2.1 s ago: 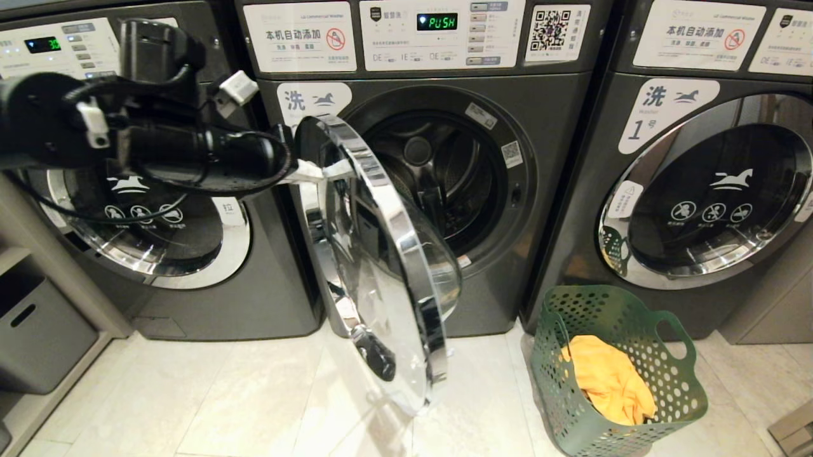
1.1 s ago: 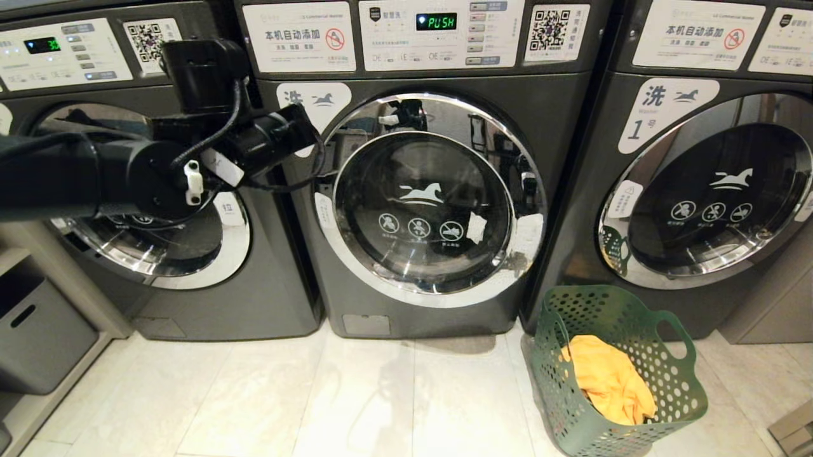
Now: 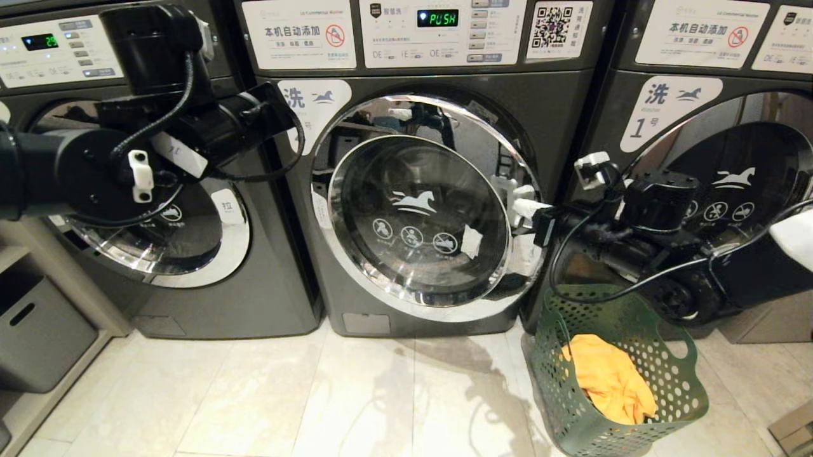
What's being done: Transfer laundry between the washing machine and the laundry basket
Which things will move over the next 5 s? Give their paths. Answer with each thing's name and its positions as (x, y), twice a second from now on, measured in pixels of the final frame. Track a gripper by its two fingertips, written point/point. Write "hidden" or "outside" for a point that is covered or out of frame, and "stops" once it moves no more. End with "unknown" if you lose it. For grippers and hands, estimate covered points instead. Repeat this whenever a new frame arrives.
round chrome-rimmed washer door: (427, 207) (429, 203) (429, 198) (429, 193) (428, 188) (428, 189) (428, 189) (428, 189) (428, 189) (428, 189) (428, 181)
right gripper: (513, 208)/(516, 201) (512, 225)/(513, 217) (513, 217)/(515, 210) (514, 208)/(517, 201) (516, 198)/(518, 192) (521, 208)/(524, 202) (525, 215)/(528, 209) (522, 211)/(525, 204) stops

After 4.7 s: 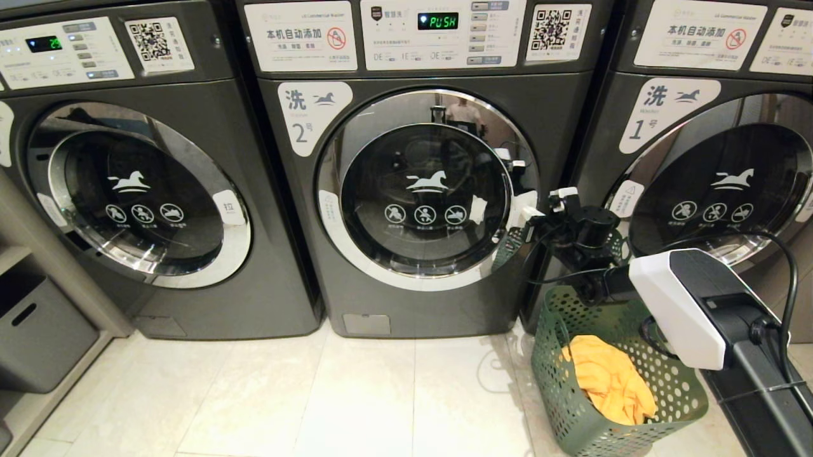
round chrome-rimmed washer door: (428, 189) (428, 177) (427, 165) (427, 151) (427, 144) (427, 136) (427, 128) (427, 123) (427, 114) (427, 107) (428, 104)
right gripper: (522, 212)/(525, 206) (524, 204)/(526, 198) (526, 197)/(528, 190) (527, 188)/(530, 182) (528, 183)/(531, 177) (529, 177)/(531, 171) (530, 171)/(532, 165) (530, 168)/(532, 161) (531, 164)/(533, 158) (531, 175)/(533, 169) (547, 202)/(550, 195)

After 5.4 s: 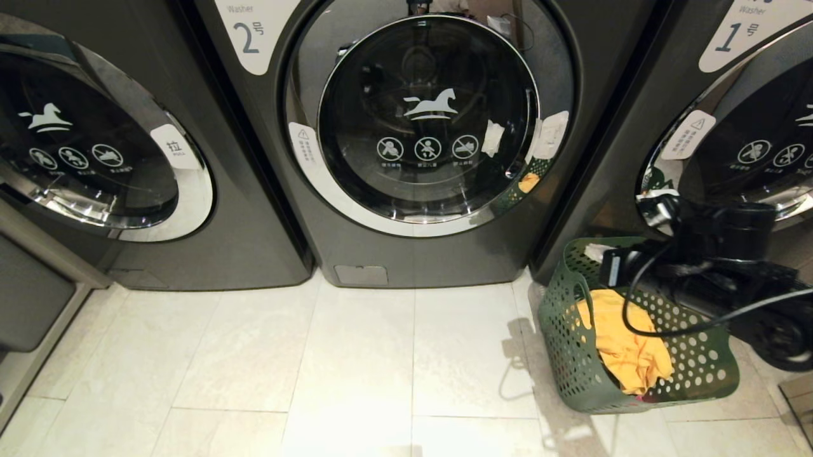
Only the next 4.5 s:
round chrome-rimmed washer door: (428, 104) (428, 105) (428, 107) (428, 107) (428, 113) (428, 129) (427, 145) (427, 161) (427, 176) (427, 182)
right gripper: (584, 253)/(588, 245) (743, 354)/(750, 344) outside outside outside outside outside outside outside outside

